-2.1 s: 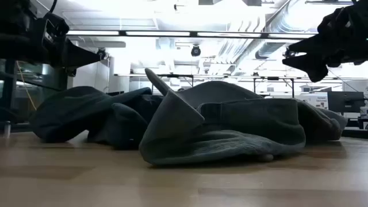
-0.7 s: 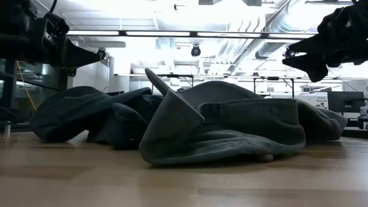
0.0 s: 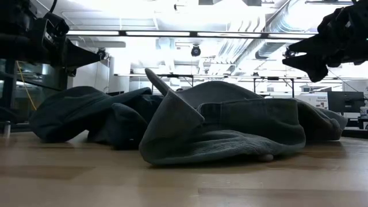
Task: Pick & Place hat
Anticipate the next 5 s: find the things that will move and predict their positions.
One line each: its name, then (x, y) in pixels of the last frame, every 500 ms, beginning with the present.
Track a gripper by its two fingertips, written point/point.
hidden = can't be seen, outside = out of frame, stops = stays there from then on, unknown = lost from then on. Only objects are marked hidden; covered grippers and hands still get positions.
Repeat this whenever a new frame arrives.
robot's right gripper: (289, 50)/(283, 62) (289, 50)/(283, 62) (289, 50)/(283, 62) (289, 50)/(283, 62) (289, 50)/(283, 62) (289, 50)/(283, 62) (292, 35)/(284, 47) (294, 47)/(296, 60) (289, 21)/(287, 43) (299, 67)/(308, 83) (295, 85)/(309, 97)

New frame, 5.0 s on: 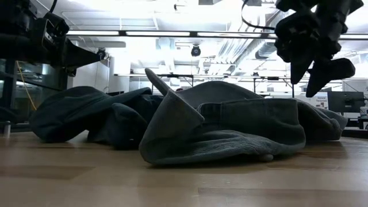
grey baseball cap: (302, 120) (302, 120) (302, 120) (301, 121) (300, 121) (307, 102) (294, 67) (283, 59) (266, 54) (245, 45) (238, 54)
robot's right gripper: (295, 85)/(309, 97) (301, 95)/(314, 102) (301, 111)/(315, 113) (297, 115)/(308, 116) (303, 116)/(304, 116) (306, 88)/(306, 88) (289, 49)/(289, 49) (283, 47)/(283, 47) (265, 44)/(265, 44) (245, 34)/(245, 34) (241, 45)/(241, 45)

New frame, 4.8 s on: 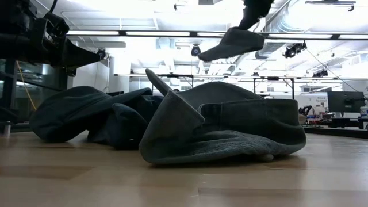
grey baseball cap: (233, 45) (245, 67) (248, 83) (250, 92) (250, 97) (249, 98) (248, 100) stops
robot's right gripper: (237, 38)/(237, 38) (244, 59)/(244, 59) (248, 74)/(248, 74) (251, 83)/(251, 83) (249, 85)/(249, 85) (251, 85)/(251, 85) (250, 85)/(250, 85) (250, 86)/(250, 85) (255, 82)/(254, 81) (258, 54)/(257, 57) (262, 33)/(256, 43)

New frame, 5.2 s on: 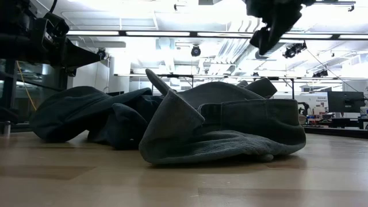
grey baseball cap: (221, 122) (221, 122) (221, 122) (221, 122) (221, 122) (221, 122) (220, 122) (216, 121) (218, 116) (230, 97) (217, 71)
robot's left gripper: (100, 60)/(100, 60) (100, 60)/(100, 60) (100, 60)/(100, 60) (100, 60)/(100, 60) (100, 60)/(100, 60) (100, 60)/(100, 60) (100, 60)/(100, 60) (101, 60)/(101, 60) (101, 60)/(101, 60) (100, 59)/(100, 59) (101, 44)/(96, 27)
robot's right gripper: (272, 43)/(262, 54) (290, 52)/(277, 69) (291, 75)/(282, 93) (292, 83)/(279, 104) (286, 112)/(273, 130) (274, 110)/(267, 126) (273, 118)/(273, 119) (268, 110)/(268, 110) (259, 88)/(259, 88) (261, 59)/(261, 59) (249, 37)/(249, 37)

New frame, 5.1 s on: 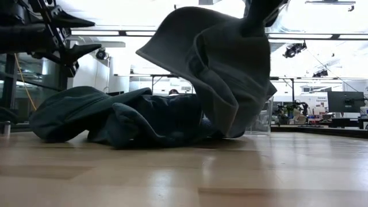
grey baseball cap: (214, 66) (205, 60) (204, 62) (203, 65) (199, 62) (193, 56) (188, 51) (191, 46) (194, 34) (192, 22) (191, 12)
robot's left gripper: (101, 45)/(96, 25) (115, 42)/(110, 24) (148, 42)/(144, 25) (165, 48)/(161, 31) (165, 55)/(164, 37) (167, 54)/(166, 36) (173, 39)/(173, 37) (173, 42)/(173, 41) (182, 18)/(182, 18) (184, 4)/(184, 4) outside
robot's right gripper: (245, 36)/(245, 36) (230, 36)/(230, 36) (229, 44)/(229, 45) (228, 50)/(228, 50) (223, 49)/(223, 49) (209, 43)/(209, 43) (208, 44)/(208, 44) (212, 31)/(212, 34) outside/(230, 4) outside/(249, 2) outside

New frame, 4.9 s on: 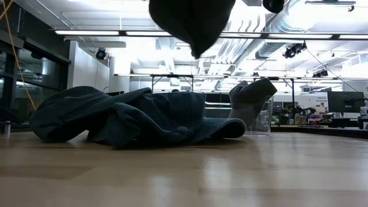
grey baseball cap: (192, 12) (187, 16) (186, 14) (183, 11) (182, 10) (183, 11) (183, 12) (184, 12) (185, 12) (186, 21) (188, 30)
robot's left gripper: outside outside (181, 1)/(181, 1) outside outside outside/(180, 0) outside outside outside outside outside/(175, 6)
robot's right gripper: outside outside (223, 7)/(223, 20) (222, 19)/(222, 32) (221, 20)/(221, 32) (217, 14)/(217, 27) (211, 9)/(211, 22) (212, 8)/(211, 18) (213, 10)/(213, 10) (213, 10)/(213, 10) (214, 17)/(214, 17)

